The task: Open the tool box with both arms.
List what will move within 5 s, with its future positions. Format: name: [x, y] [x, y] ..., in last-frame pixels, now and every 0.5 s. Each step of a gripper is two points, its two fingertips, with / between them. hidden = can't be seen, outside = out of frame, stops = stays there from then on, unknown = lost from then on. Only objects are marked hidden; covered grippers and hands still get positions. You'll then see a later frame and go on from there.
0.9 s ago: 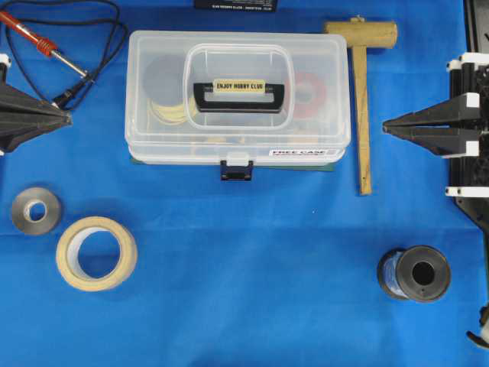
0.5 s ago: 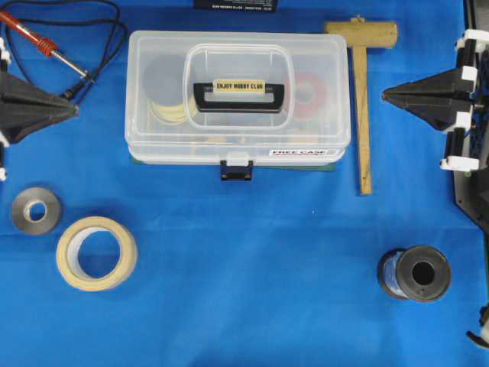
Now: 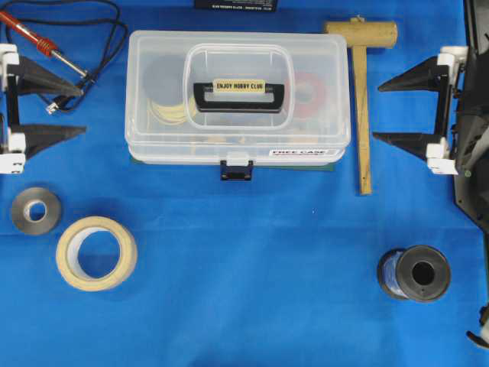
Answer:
translucent plastic tool box: [238, 98] [238, 98] [238, 98] [238, 97] [237, 93] [237, 90] [237, 87] [238, 84] [241, 83] stops
robot's left gripper: [76, 88]/[79, 133] [96, 87]/[104, 140] [118, 83]/[127, 135] [119, 82]/[128, 134] [102, 55]/[113, 110] [98, 51]/[109, 107] [98, 42]/[111, 98] [97, 5]/[117, 58] outside/[130, 29] outside/[132, 3] outside
robot's right gripper: [377, 139]/[386, 83] [367, 125]/[381, 76] [343, 125]/[356, 75] [343, 124]/[356, 75] [353, 111]/[368, 58] [356, 108]/[371, 53] [359, 91]/[377, 38] [364, 57]/[388, 7] [369, 18]/outside outside outside

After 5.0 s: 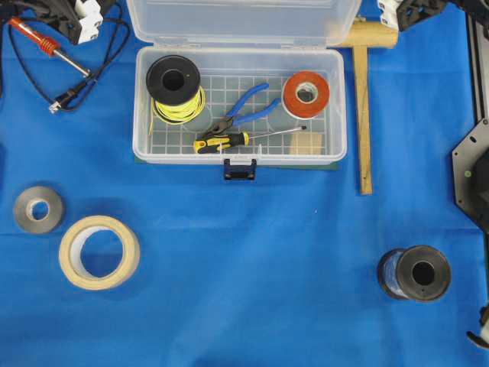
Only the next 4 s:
robot's left gripper: outside outside outside outside/[96, 13] [92, 72]/[99, 130] [86, 108]/[83, 168] [57, 113]/[54, 171] [53, 113]/[49, 171] [53, 113]/[49, 171]
robot's right gripper: outside outside outside outside [346, 128]/[358, 74] [354, 169]/[357, 110] [396, 168]/[399, 112] stops

